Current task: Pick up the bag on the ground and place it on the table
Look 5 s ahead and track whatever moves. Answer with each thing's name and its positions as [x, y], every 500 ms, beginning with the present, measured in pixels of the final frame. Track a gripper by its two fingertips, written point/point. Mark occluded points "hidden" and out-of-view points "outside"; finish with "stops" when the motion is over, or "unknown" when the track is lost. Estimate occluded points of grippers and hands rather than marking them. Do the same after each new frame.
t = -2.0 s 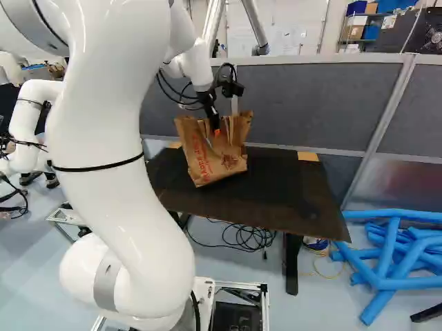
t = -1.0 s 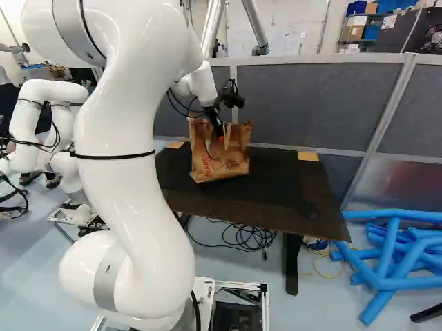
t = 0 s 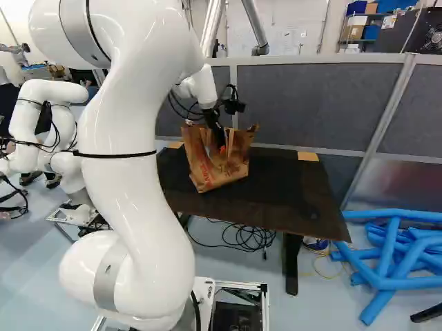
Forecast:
black gripper with orange fingertips: [224, 151]/[218, 147] [228, 153]/[214, 143] [228, 153]/[214, 142] [227, 152]/[213, 140] [224, 147]/[210, 135] [223, 143]/[208, 130] [222, 138]/[207, 126] [221, 133]/[206, 121] [220, 127]/[205, 114] [220, 121]/[204, 108] [220, 119]/[204, 106]

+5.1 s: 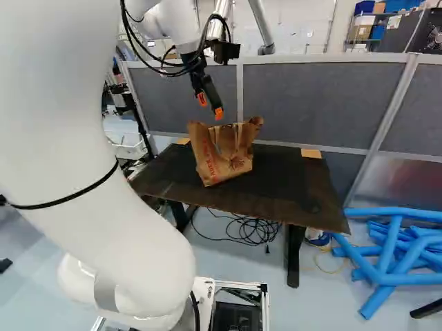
brown paper bag: [224, 151] [238, 143] [237, 134] [235, 129] [235, 126] stops
black gripper with orange fingertips: [220, 119]/[204, 106] [220, 119]/[204, 106] [220, 119]/[204, 106] [220, 119]/[204, 106] [220, 119]/[204, 106] [220, 119]/[204, 106] [220, 121]/[204, 108] [222, 125]/[202, 110] [223, 130]/[200, 114] [224, 136]/[197, 120] [224, 142]/[193, 129]

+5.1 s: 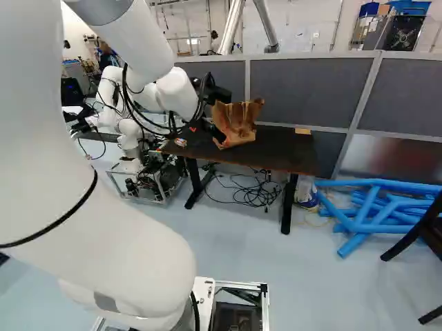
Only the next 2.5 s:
black gripper with orange fingertips: [224, 143]/[193, 131] [222, 148]/[190, 141] [218, 154]/[186, 151] [219, 156]/[187, 154] [220, 158]/[188, 157] [221, 159]/[189, 159]

